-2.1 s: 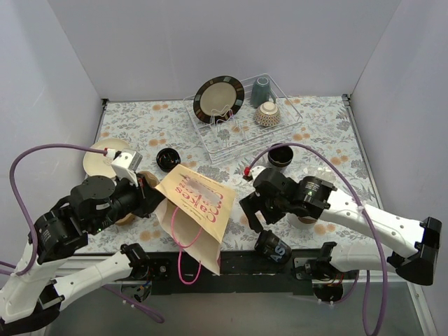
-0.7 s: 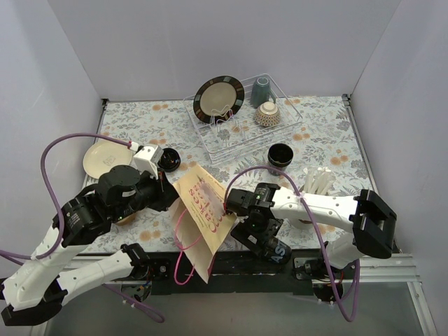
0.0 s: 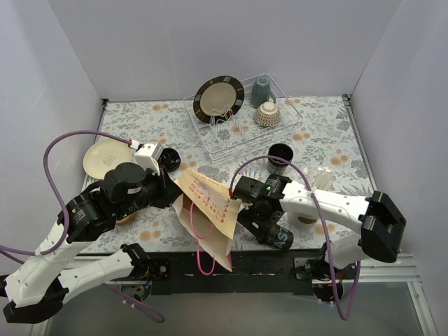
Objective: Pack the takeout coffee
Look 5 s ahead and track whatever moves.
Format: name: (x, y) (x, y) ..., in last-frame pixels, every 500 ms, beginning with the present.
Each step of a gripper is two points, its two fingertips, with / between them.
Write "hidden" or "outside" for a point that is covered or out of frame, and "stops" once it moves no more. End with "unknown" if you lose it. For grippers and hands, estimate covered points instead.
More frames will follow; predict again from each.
paper bag with pink handles: (208, 214) (209, 212) (209, 214) (210, 218) (212, 217) (217, 214) (221, 211) (225, 209) (225, 208) (221, 198) (215, 187)
black lidded coffee cup: (276, 235) (256, 204) (252, 190) (256, 188) (257, 190) (261, 192) (264, 193) (266, 195) stops
robot's left gripper: (183, 189)/(184, 189) (182, 187)/(183, 187) (177, 191)/(178, 191) (179, 194)/(180, 194) (180, 193)/(181, 193) (180, 195)/(181, 195) (183, 202)/(184, 202) (187, 203)/(195, 202) (182, 204)/(195, 199) (186, 204)/(188, 203) (178, 183)/(179, 183)
robot's right gripper: (259, 238)/(273, 223) (241, 200)/(257, 188) (243, 191)/(260, 182) (249, 193)/(265, 184) (250, 196)/(267, 187) (252, 199)/(270, 190) (254, 194)/(275, 185) (255, 171)/(279, 166) (264, 153)/(289, 150) (262, 155)/(283, 153) (262, 164)/(278, 159)

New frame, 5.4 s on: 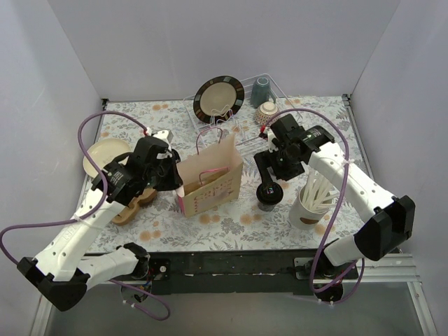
paper bag with pink handles: (211, 178) (219, 188) (218, 192) (218, 192) (218, 192) (220, 188) (223, 185) (227, 185) (227, 185) (225, 185) (223, 186)
black lidded coffee cup: (269, 196) (269, 196) (269, 196) (269, 196) (269, 196) (263, 167) (258, 137) (247, 142) (237, 152) (229, 171) (230, 173)
robot's left gripper: (181, 182)/(182, 182) (186, 182)/(187, 182) (186, 183)/(187, 183) (185, 183)/(186, 183) (185, 183)/(186, 184) (181, 184)/(191, 184) (188, 178)/(189, 178) (193, 173)/(194, 173) (195, 172)/(196, 172) (195, 171)/(197, 170) (195, 170)/(199, 170)
robot's right gripper: (264, 187)/(284, 180) (262, 189)/(282, 182) (259, 193)/(278, 186) (258, 193)/(278, 188) (260, 194)/(279, 188) (270, 160)/(290, 154) (263, 136)/(281, 122) (258, 150)/(270, 129) (246, 151)/(254, 130) (233, 182)/(240, 160) (234, 180)/(242, 157)

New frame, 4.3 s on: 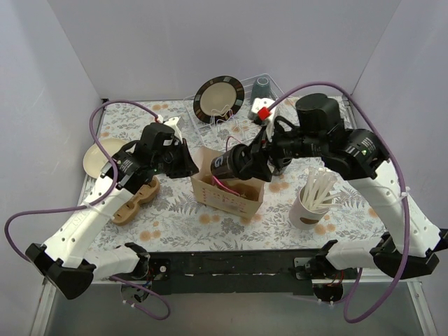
paper bag with pink handles: (227, 185) (223, 186) (228, 183) (232, 183) (234, 185) (237, 186) (239, 188) (237, 186) (233, 175) (232, 177) (231, 179)
black lidded coffee cup: (230, 164) (229, 175) (230, 172) hidden hidden hidden hidden hidden hidden hidden hidden
robot's left gripper: (197, 169)/(198, 169) (190, 172)/(200, 170) (201, 165)/(202, 165) (195, 172)/(205, 173) (202, 166)/(213, 174) (211, 161)/(218, 169) (198, 168)/(210, 175) (204, 172)/(205, 173) (203, 164)/(204, 165) (203, 179)/(204, 180) (203, 183)/(203, 184)
robot's right gripper: (240, 170)/(247, 149) (234, 180)/(243, 158) (233, 175)/(239, 152) (240, 196)/(244, 174) (237, 195)/(241, 173) (238, 196)/(241, 174) (240, 197)/(243, 175) (239, 192)/(242, 170) (237, 186)/(237, 164) (235, 173)/(235, 153) (238, 178)/(234, 158)

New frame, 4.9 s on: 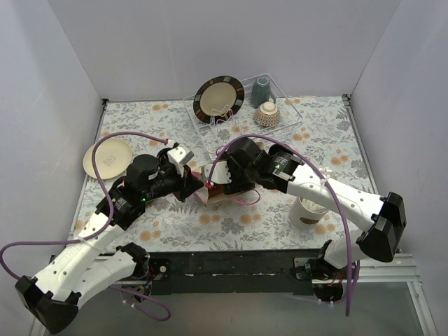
robot's right gripper: (238, 178)/(235, 158) (236, 182)/(230, 163) (237, 189)/(231, 170) (237, 182)/(232, 163) (238, 179)/(233, 160) stops

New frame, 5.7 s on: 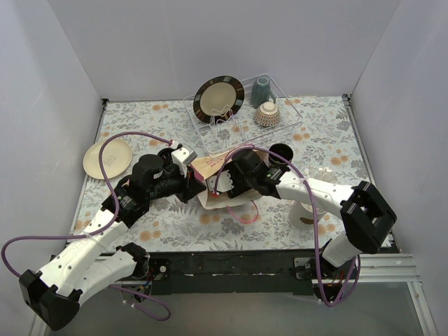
paper bag with pink handles: (230, 178) (230, 178) (230, 177) (232, 176) (233, 176) (231, 174) (229, 171) (229, 166) (229, 164) stops
robot's left gripper: (206, 186)/(206, 187) (205, 185)/(206, 186) (204, 183)/(205, 184) (204, 181)/(205, 181) (205, 178)/(206, 179) (201, 169)/(208, 172) (198, 155)/(209, 158) (196, 144)/(210, 148) (181, 132)/(202, 137) (173, 131)/(195, 136) (174, 134)/(197, 141)
robot's right gripper: (239, 178)/(234, 160) (238, 177)/(233, 160) (238, 177)/(233, 159) (243, 183)/(237, 160) (242, 181)/(237, 157) (237, 174)/(235, 149) (235, 160)/(235, 134) (231, 146)/(234, 120) (228, 141)/(234, 115) (227, 116)/(243, 91) (265, 111)/(285, 110)

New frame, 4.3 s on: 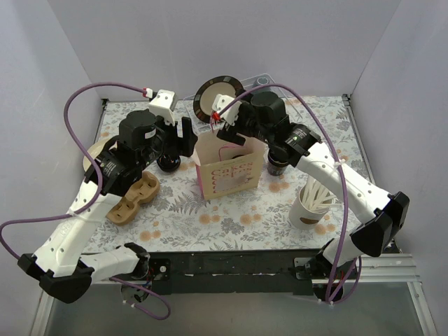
white wrapped straw: (323, 200) (323, 200) (323, 200) (323, 200) (323, 200) (323, 199) (322, 199) (319, 196) (319, 190) (321, 170) (264, 113)
robot's left gripper: (174, 131)/(196, 136) (174, 133)/(197, 140) (171, 135)/(194, 146) (173, 139)/(195, 151) (173, 139)/(196, 151) (173, 139)/(196, 151) (173, 138)/(196, 151) (172, 138)/(195, 151) (171, 139)/(194, 151) (169, 138)/(193, 151) (164, 136)/(190, 146)
robot's right gripper: (228, 127)/(240, 102) (243, 92)/(268, 85) (294, 172)/(307, 176) (314, 189)/(324, 195) (320, 198)/(331, 203) (322, 203)/(328, 205) (324, 206)/(324, 206) (327, 191)/(327, 191) (332, 189)/(332, 189) (348, 174)/(348, 174) (286, 105)/(286, 105)

